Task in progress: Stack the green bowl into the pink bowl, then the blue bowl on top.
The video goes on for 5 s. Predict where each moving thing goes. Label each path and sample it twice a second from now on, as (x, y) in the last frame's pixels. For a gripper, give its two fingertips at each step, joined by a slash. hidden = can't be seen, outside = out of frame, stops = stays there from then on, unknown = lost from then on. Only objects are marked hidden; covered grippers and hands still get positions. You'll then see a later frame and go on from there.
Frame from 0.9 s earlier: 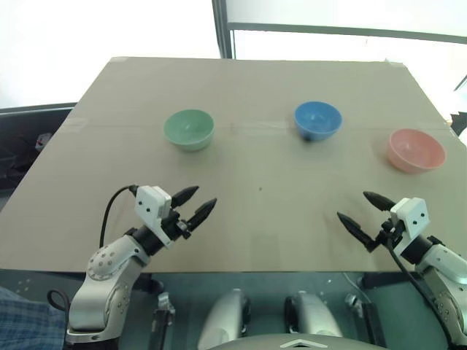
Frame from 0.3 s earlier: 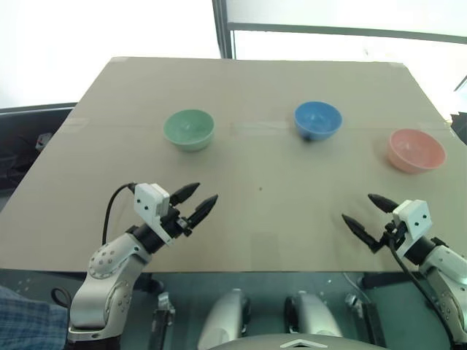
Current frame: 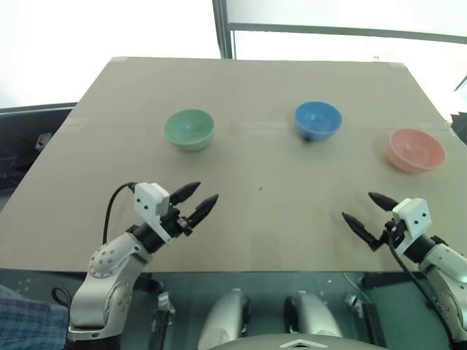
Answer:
pink bowl: (416, 151) (416, 151) (416, 151) (407, 152) (338, 167) (286, 180) (283, 180) (291, 183) (288, 182) stops
left gripper: (201, 182)/(219, 194) (223, 172)/(238, 189) (244, 160)/(257, 183) (241, 162)/(254, 185) (226, 163)/(241, 183) (216, 163)/(230, 182) (211, 161)/(226, 178) (202, 152)/(219, 167) (196, 144)/(210, 157) (190, 136)/(202, 147) (199, 134)/(211, 144)
right gripper: (368, 192)/(341, 212) (389, 168)/(360, 188) (400, 165)/(387, 172) (391, 164)/(382, 171) (330, 183)/(321, 190) (285, 190)/(273, 215) (285, 161)/(274, 195) (311, 139)/(299, 172) (346, 137)/(331, 168) (381, 136)/(363, 163) (380, 136)/(361, 164)

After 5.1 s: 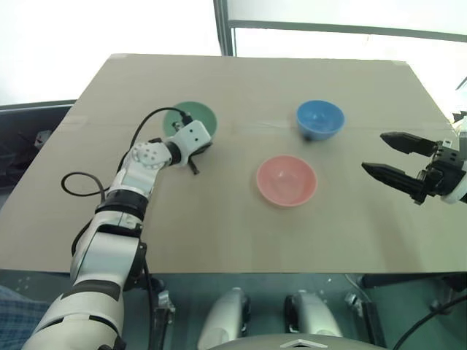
green bowl: (190, 124) (247, 112) (289, 160) (286, 178) (285, 179) (285, 179) (285, 179) (285, 179) (284, 177) (282, 173) (285, 171)
blue bowl: (318, 121) (318, 121) (318, 121) (318, 121) (318, 121) (318, 121) (313, 119) (314, 118) (287, 135) (280, 179) (285, 174)
left gripper: (200, 134)/(212, 144) (253, 134)/(258, 141) (287, 180)/(284, 198) (287, 148)/(278, 190) (220, 122)/(239, 149) (192, 132)/(215, 157) (195, 140)/(215, 166) (199, 139)/(219, 166) (208, 140)/(225, 169) (214, 138)/(228, 169) (211, 143)/(227, 172)
right gripper: (379, 136)/(361, 164) (377, 137)/(359, 166) (375, 139)/(356, 168) (376, 140)/(356, 167) (372, 131)/(349, 154) (325, 131)/(316, 150) (312, 131)/(308, 143) (312, 136)/(307, 144) (298, 153)/(299, 165) (296, 165)/(307, 198) (332, 153)/(329, 184)

